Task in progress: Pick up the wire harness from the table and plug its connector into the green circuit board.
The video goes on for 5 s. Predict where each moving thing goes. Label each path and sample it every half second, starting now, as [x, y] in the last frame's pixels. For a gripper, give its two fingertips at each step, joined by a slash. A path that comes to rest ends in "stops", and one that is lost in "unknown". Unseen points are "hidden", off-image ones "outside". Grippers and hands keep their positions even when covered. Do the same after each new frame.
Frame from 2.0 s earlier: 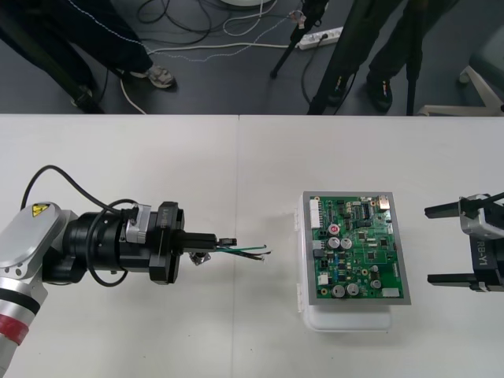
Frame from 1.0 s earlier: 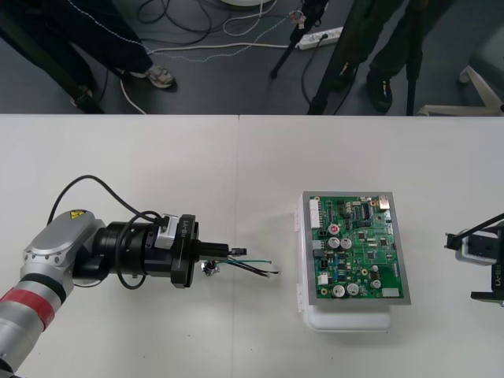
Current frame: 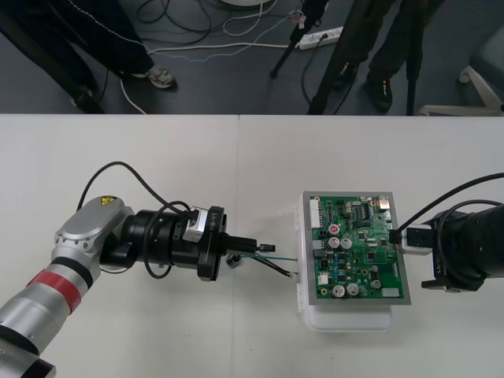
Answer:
wire harness: [261, 259] [268, 257] [271, 257] [273, 256] [274, 256] stops
robot's left gripper: [252, 252]/[252, 252] [264, 253]/[264, 252] [273, 256]/[273, 255] [280, 255]/[280, 254] [285, 257]/[286, 256] [287, 258]/[287, 257] [288, 258]/[288, 257] [291, 259]/[291, 258] [295, 257]/[295, 256] stops
robot's right gripper: [423, 277]/[421, 227] [416, 273]/[411, 224] [406, 275]/[401, 226] [401, 276]/[395, 227] stops

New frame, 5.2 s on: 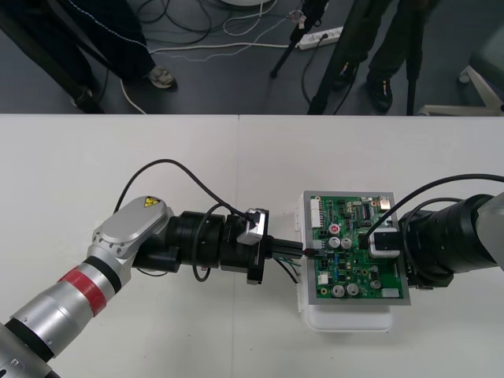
robot's left gripper: [297, 257]/[297, 256] [297, 257]/[297, 256] [295, 265]/[296, 243] [272, 271]/[275, 220] [236, 264]/[239, 213] [184, 261]/[186, 209] [137, 271]/[143, 215] [115, 274]/[126, 214] [102, 279]/[116, 217] [97, 280]/[114, 216] [96, 286]/[115, 222]
robot's right gripper: [400, 276]/[393, 228] [400, 276]/[393, 228] [400, 276]/[393, 228] [403, 275]/[396, 227] [441, 274]/[434, 223] [450, 272]/[444, 218] [442, 253]/[440, 195] [454, 252]/[447, 192] [475, 265]/[462, 202] [480, 268]/[464, 204] [490, 282]/[471, 216]

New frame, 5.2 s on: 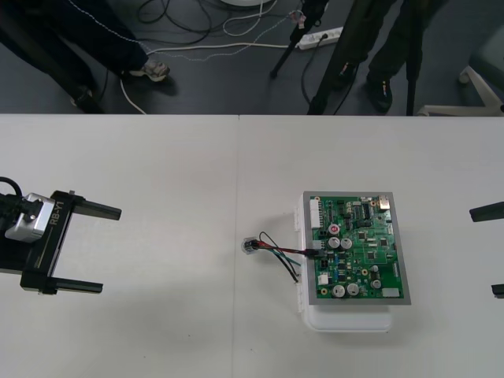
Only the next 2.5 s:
robot's right gripper: [489, 282]/[471, 217] [487, 284]/[470, 219] [486, 284]/[469, 220] [478, 284]/[463, 220] [469, 290]/[454, 225] [469, 290]/[454, 225]

